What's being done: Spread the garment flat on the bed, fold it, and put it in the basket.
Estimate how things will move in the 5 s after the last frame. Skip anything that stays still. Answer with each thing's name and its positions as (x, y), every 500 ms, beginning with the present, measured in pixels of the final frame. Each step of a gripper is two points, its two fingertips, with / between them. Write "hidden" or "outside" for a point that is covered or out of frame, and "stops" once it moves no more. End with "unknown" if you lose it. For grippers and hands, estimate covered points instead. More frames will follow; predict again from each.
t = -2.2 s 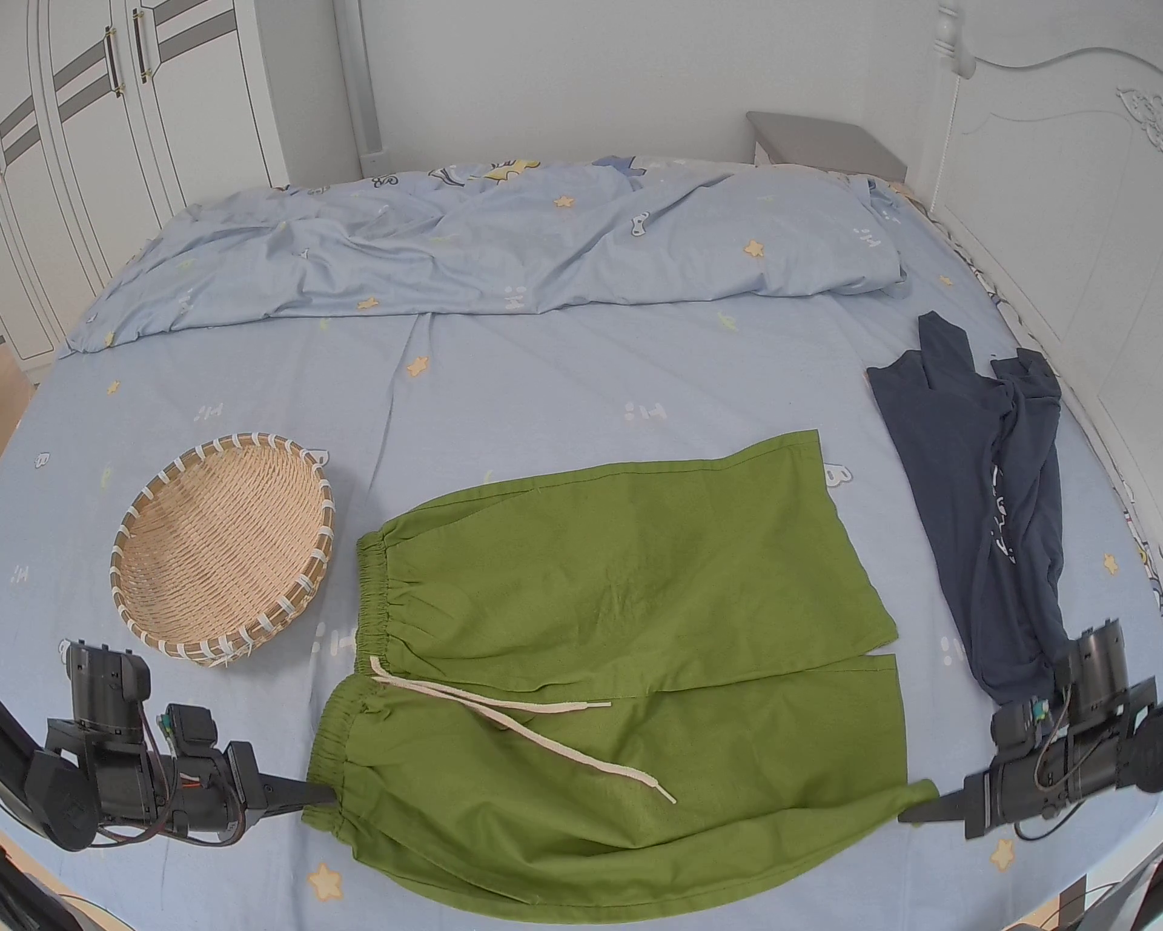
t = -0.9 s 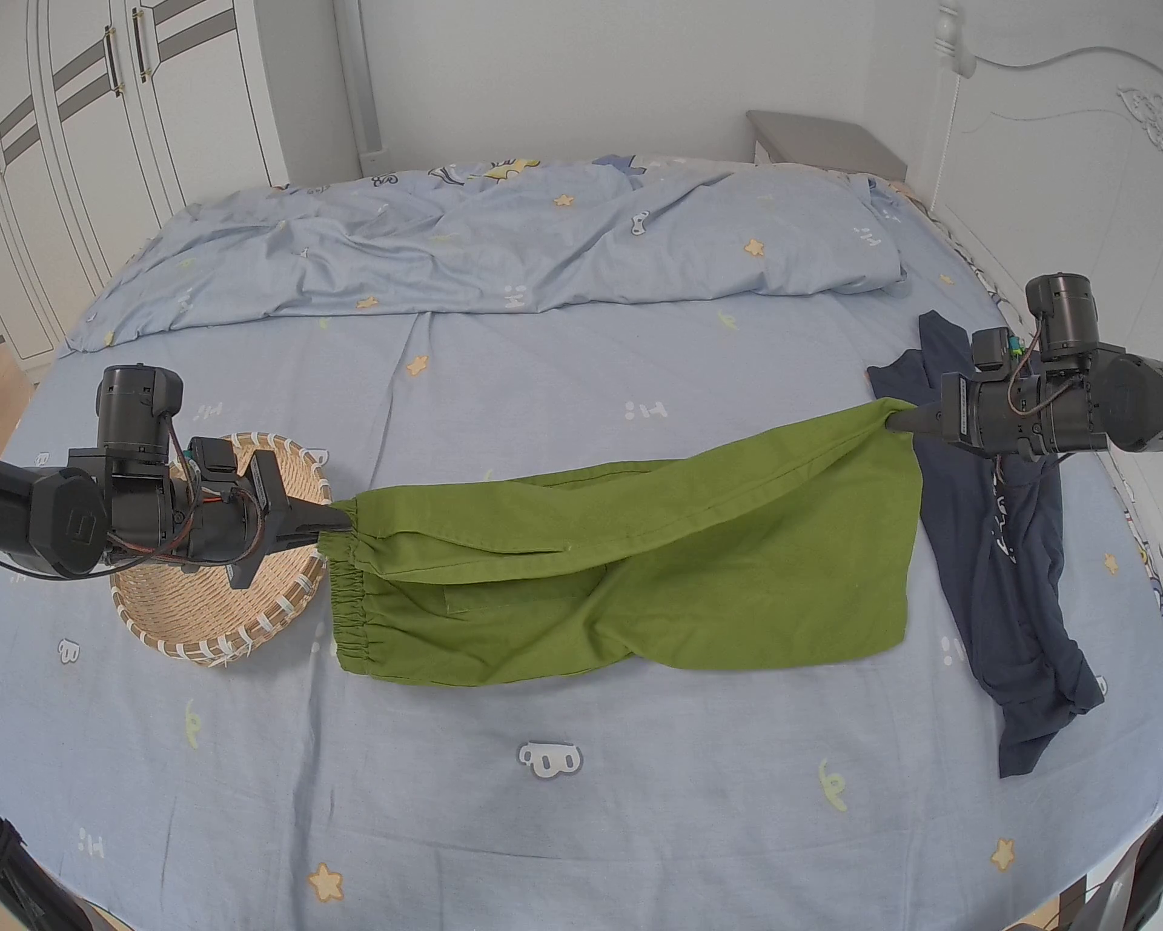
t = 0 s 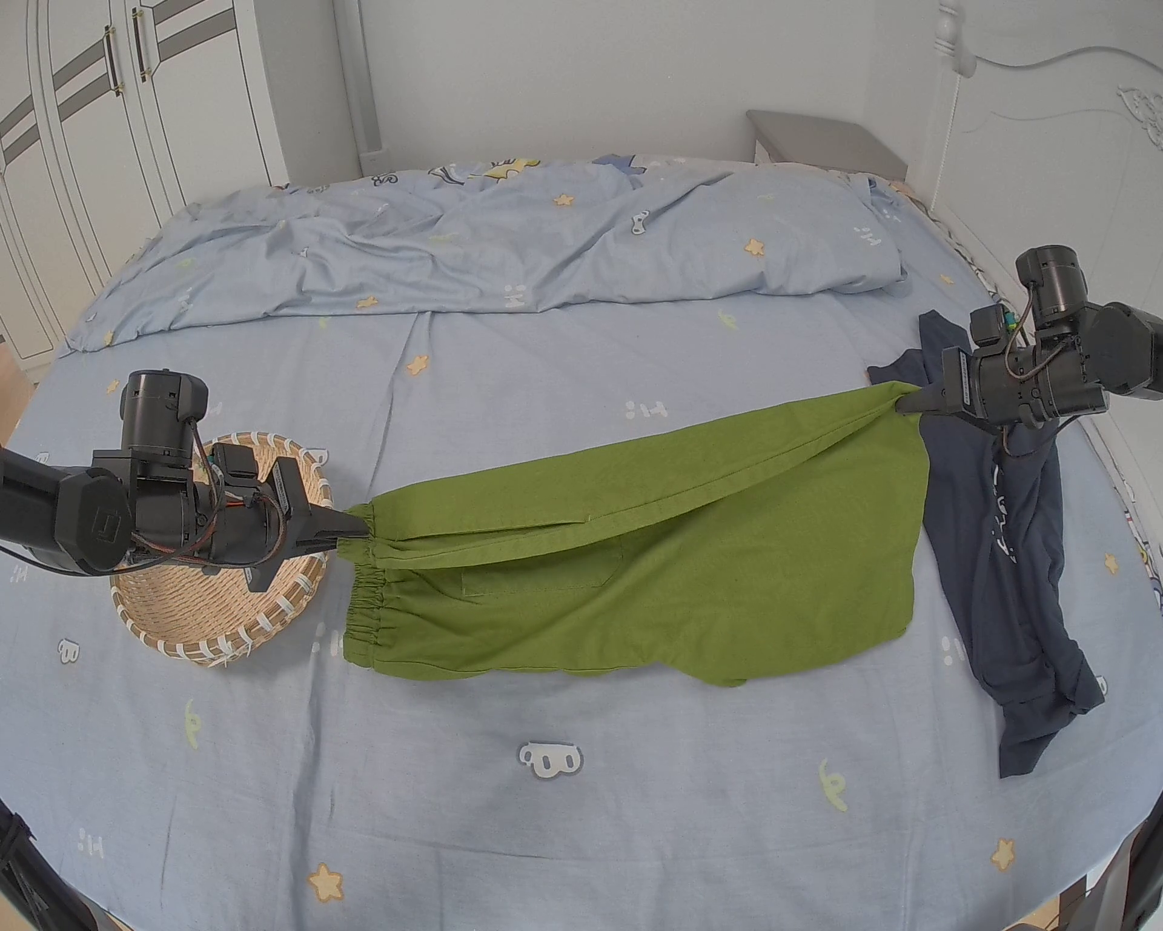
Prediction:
green shorts: (654, 551) (650, 555) (643, 559) (638, 563) (635, 566) (630, 567) (626, 569) (622, 565) (617, 560) stops
robot's left gripper: (353, 528)/(358, 522) (353, 543)/(358, 537) (343, 558)/(348, 552) (349, 561)/(353, 555) (340, 579)/(374, 532) (342, 577)/(392, 515) (406, 557)/(463, 499) (452, 505)/(509, 455) (452, 485)/(499, 429) (436, 541)/(490, 481) (376, 637)/(423, 584)
robot's right gripper: (897, 410)/(902, 411) (884, 414)/(888, 416) (865, 424)/(870, 425) (854, 429)/(858, 430) (839, 439)/(856, 444) (812, 454)/(865, 469) (836, 466)/(885, 487) (855, 457)/(902, 480) (863, 456)/(910, 478) (863, 459)/(909, 481) (858, 468)/(905, 488)

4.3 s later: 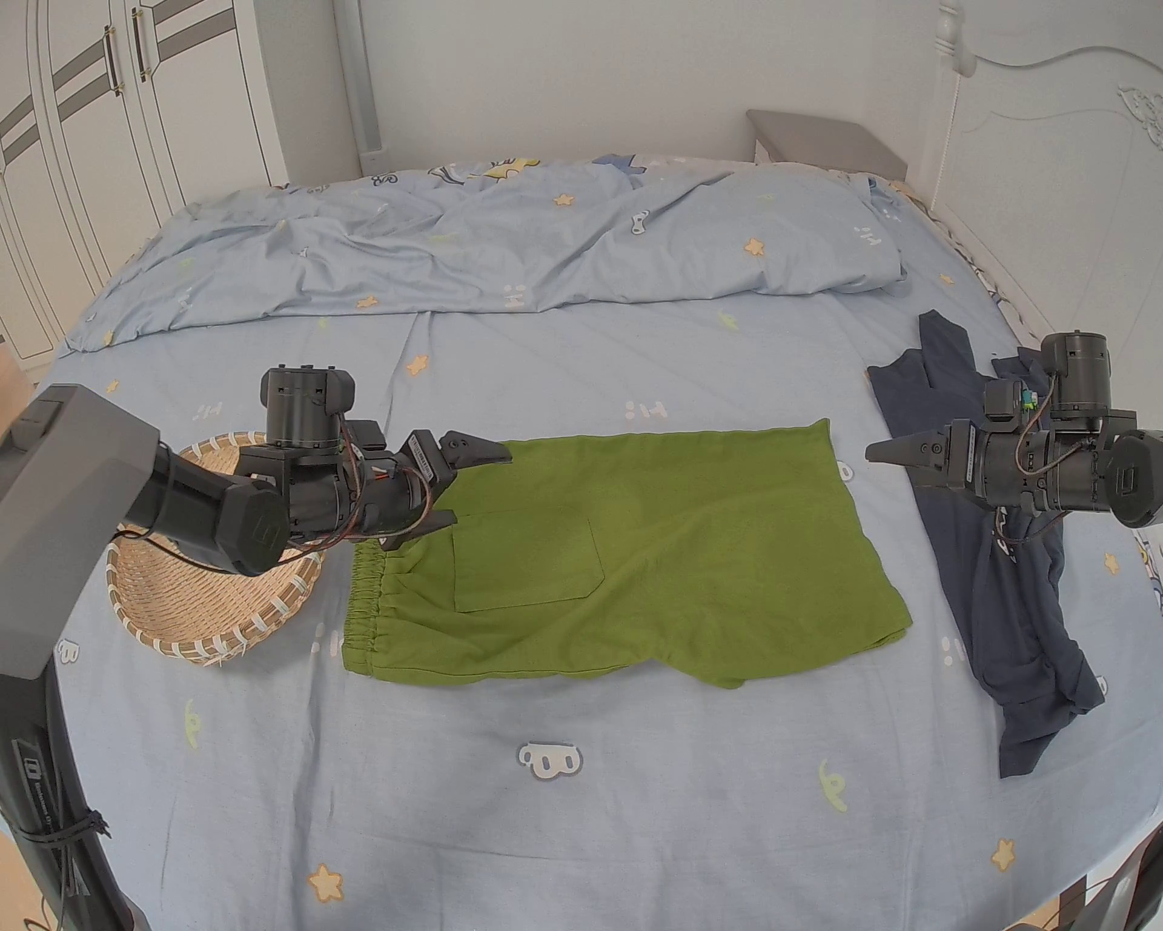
robot's left gripper: (449, 510)/(500, 452) (404, 599)/(457, 545) (323, 647)/(351, 590) (331, 656)/(362, 612) (352, 663)/(385, 620) (369, 650)/(405, 608) (380, 636)/(386, 629) (370, 628)/(375, 622) stops
robot's right gripper: (863, 457)/(910, 480) (861, 464)/(908, 485) (849, 477)/(897, 496) (846, 482)/(894, 500) (842, 487)/(890, 504) (841, 489)/(890, 506) (849, 504)/(897, 521) (875, 571)/(921, 587) (856, 608)/(897, 625) (849, 599)/(882, 631) (845, 600)/(873, 638)

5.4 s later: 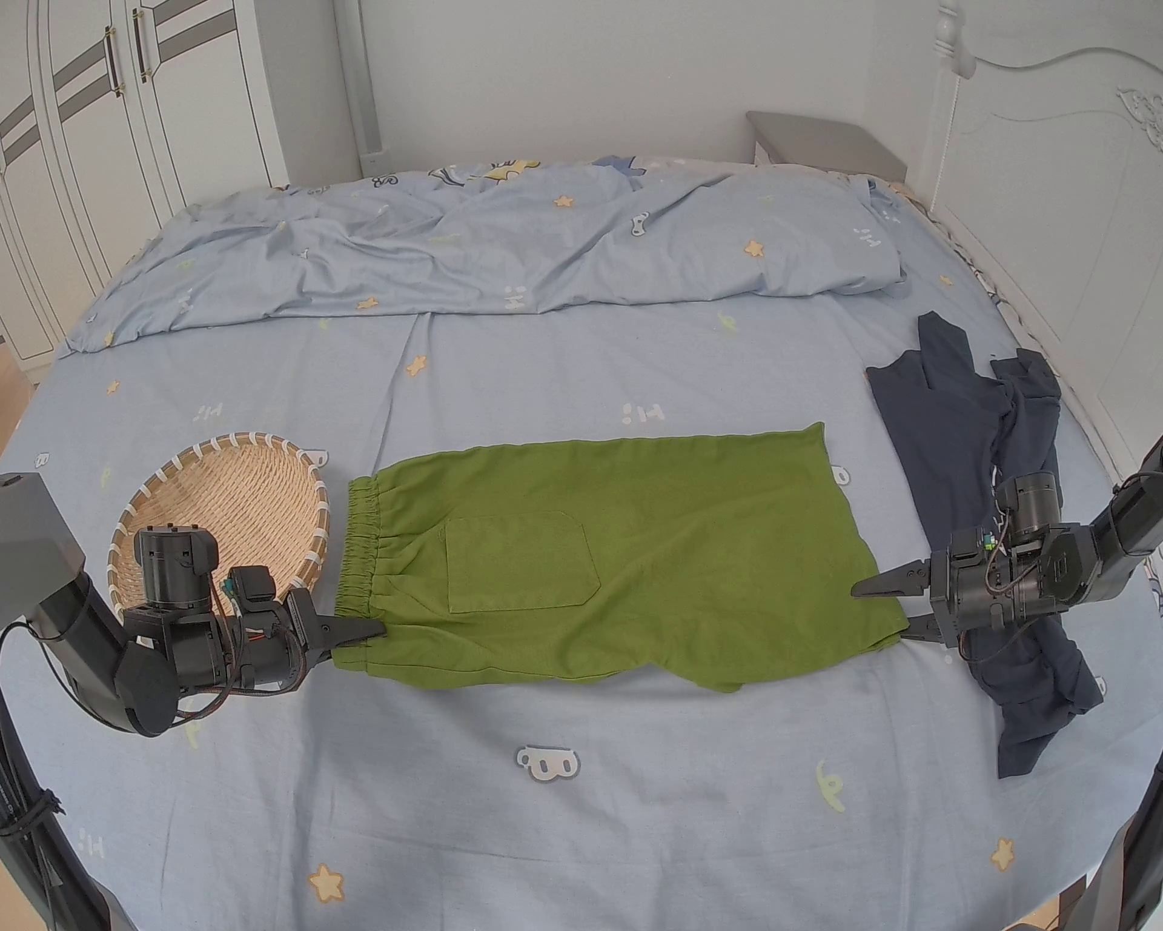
green shorts: (609, 558) (609, 560) (612, 582) (617, 651) (619, 713) (609, 748) (593, 768) (567, 781) (547, 774) (581, 765) (643, 762)
robot's left gripper: (370, 628)/(376, 622) (370, 629)/(375, 623) (360, 648)/(365, 641) (329, 720)/(335, 715) (322, 796)/(329, 793) (313, 821)/(321, 820) (307, 829)/(314, 828) (269, 848)/(278, 848) (232, 773)/(243, 778) (311, 683)/(325, 693) (480, 689)/(495, 704)
robot's right gripper: (847, 599)/(871, 636) (860, 620)/(862, 624) (884, 628)/(886, 632) (927, 696)/(930, 699) (924, 766)/(926, 768) (917, 810)/(920, 811) (909, 803)/(936, 814) (921, 784)/(947, 793) (920, 754)/(945, 749) (921, 706)/(945, 698) (929, 686)/(954, 682)

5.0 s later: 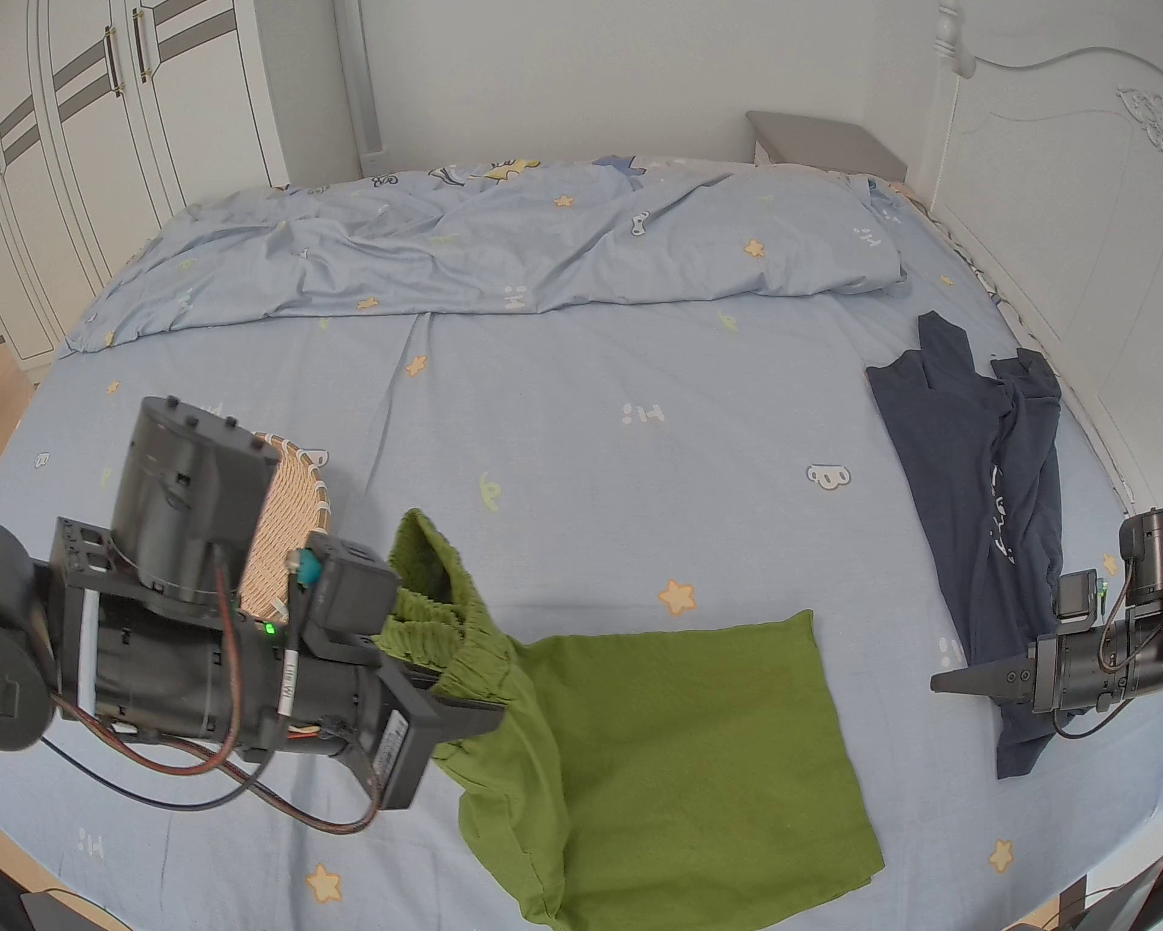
green shorts: (643, 762) (687, 742) (705, 755) (710, 762) (710, 773) stops
robot's left gripper: (480, 689)/(495, 704) (680, 683)/(696, 698) (771, 739)/(787, 755) (825, 772)/(838, 789) (820, 728)/(898, 809) (798, 712)/(920, 757) (576, 766)/(656, 777) (546, 768)/(602, 773) (532, 798)/(587, 796) (572, 778)/(628, 770) (601, 773)/(655, 756)
robot's right gripper: (929, 686)/(954, 682) (938, 672)/(963, 671) (941, 668)/(966, 667) (941, 667)/(966, 667) (941, 667)/(966, 667) (942, 665)/(967, 666) (942, 667)/(967, 667) (941, 671)/(965, 670) stops

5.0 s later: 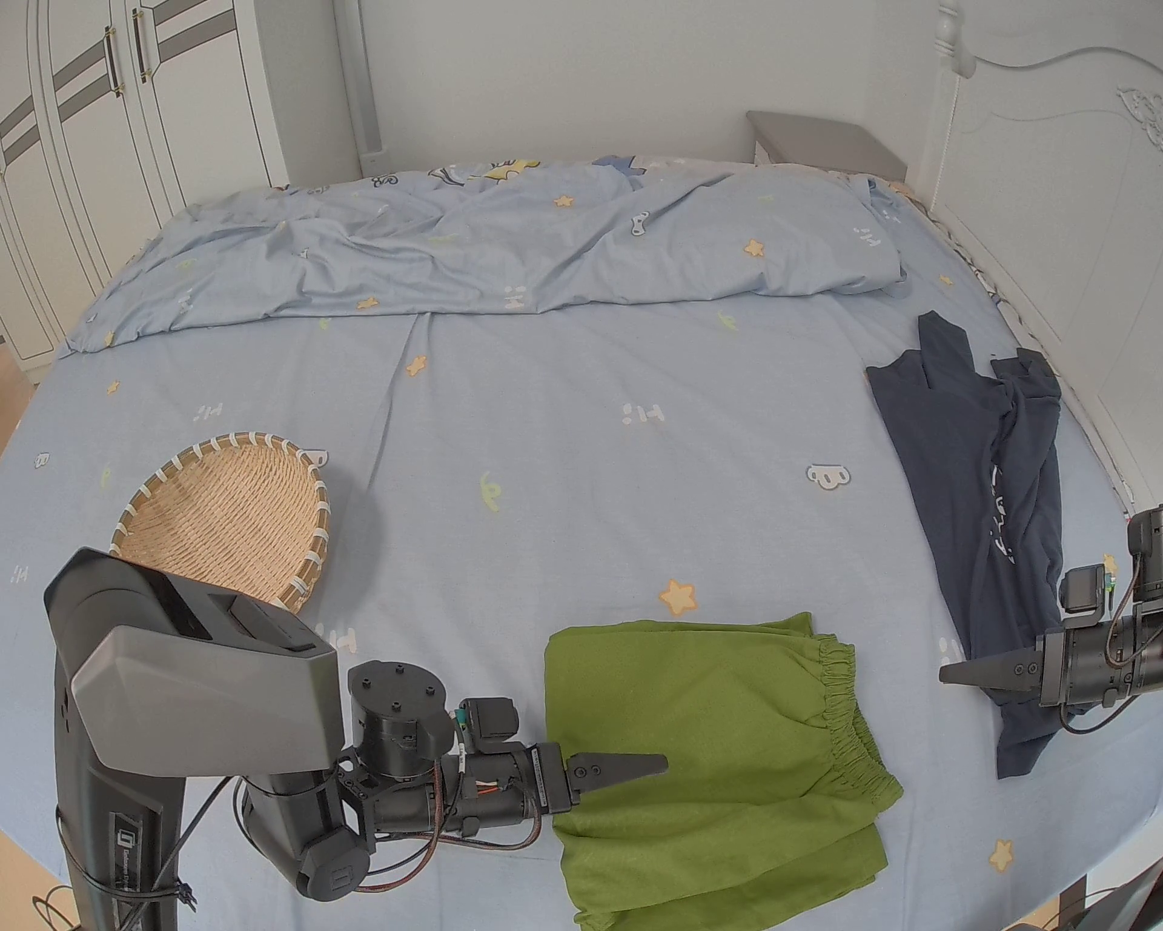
green shorts: (714, 775) (679, 771) (643, 768) (552, 711) (514, 668) (515, 646) (520, 621) (524, 597) (521, 560) (458, 460) (376, 404)
robot's left gripper: (601, 773)/(655, 756) (637, 758)/(642, 757) (574, 747)/(580, 744) (483, 645)/(489, 645) (464, 607)/(469, 606) (469, 559)/(475, 558) (470, 517)/(476, 515) (493, 499)/(499, 498) (505, 474)/(510, 474) (415, 366)/(420, 366) (316, 309)/(320, 306)
robot's right gripper: (938, 677)/(962, 674) (938, 677)/(962, 674) (933, 646)/(961, 646) (909, 585)/(944, 585) stops

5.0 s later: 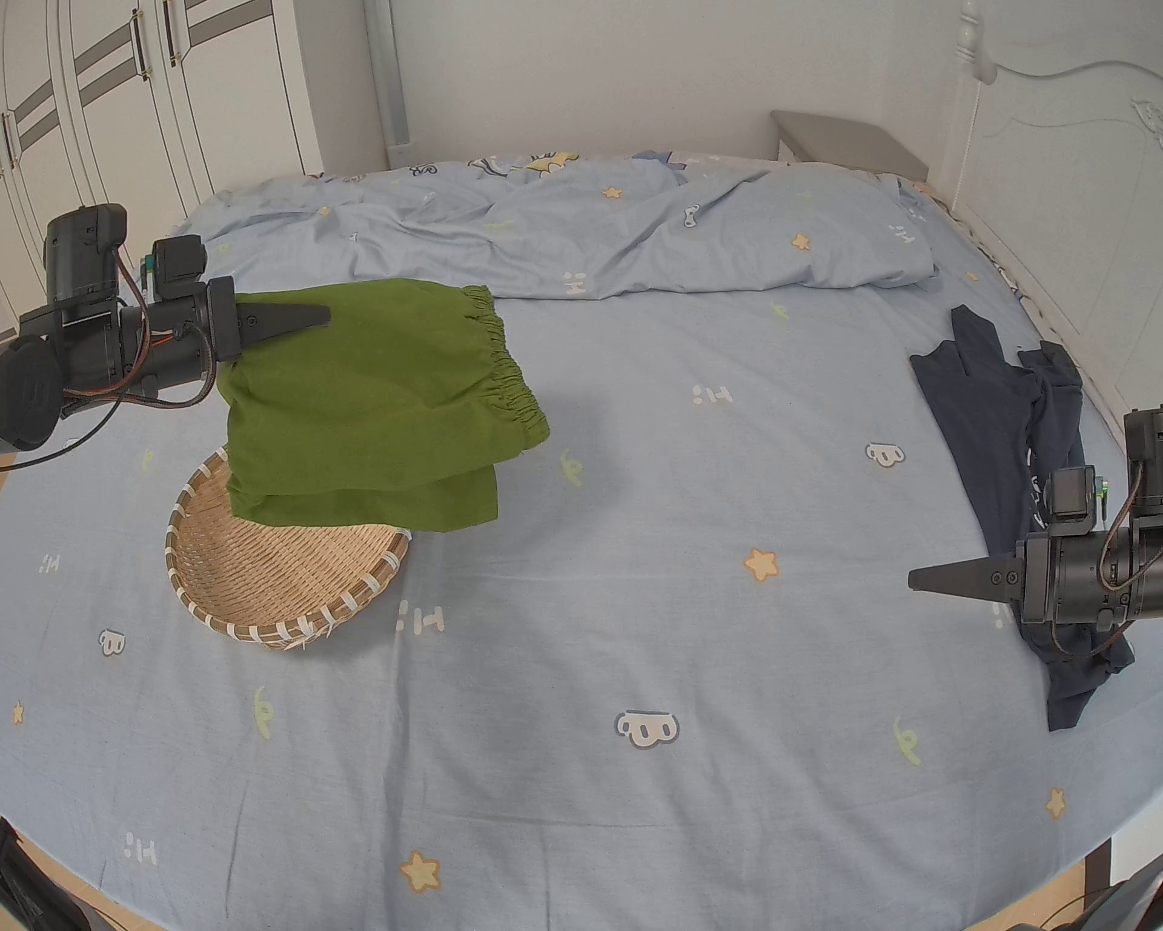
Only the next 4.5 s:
green shorts: (376, 404) (357, 433) (337, 463) (318, 493) stops
robot's left gripper: (316, 309)/(320, 306) (269, 319)/(272, 316) (235, 370)/(238, 366) (239, 433)/(243, 429) (241, 490)/(246, 488) (264, 510)/(270, 508) (213, 496)/(278, 483) (164, 465)/(237, 462) (102, 426)/(183, 415) (5, 584)/(74, 594)
robot's right gripper: (907, 583)/(941, 582) (909, 581)/(944, 579) (909, 584)/(943, 581) (903, 594)/(938, 589) (899, 602)/(933, 596) (898, 603)/(932, 597) (898, 603)/(933, 596) (901, 604)/(935, 595) (937, 671)/(970, 622) (1000, 766)/(1036, 701)

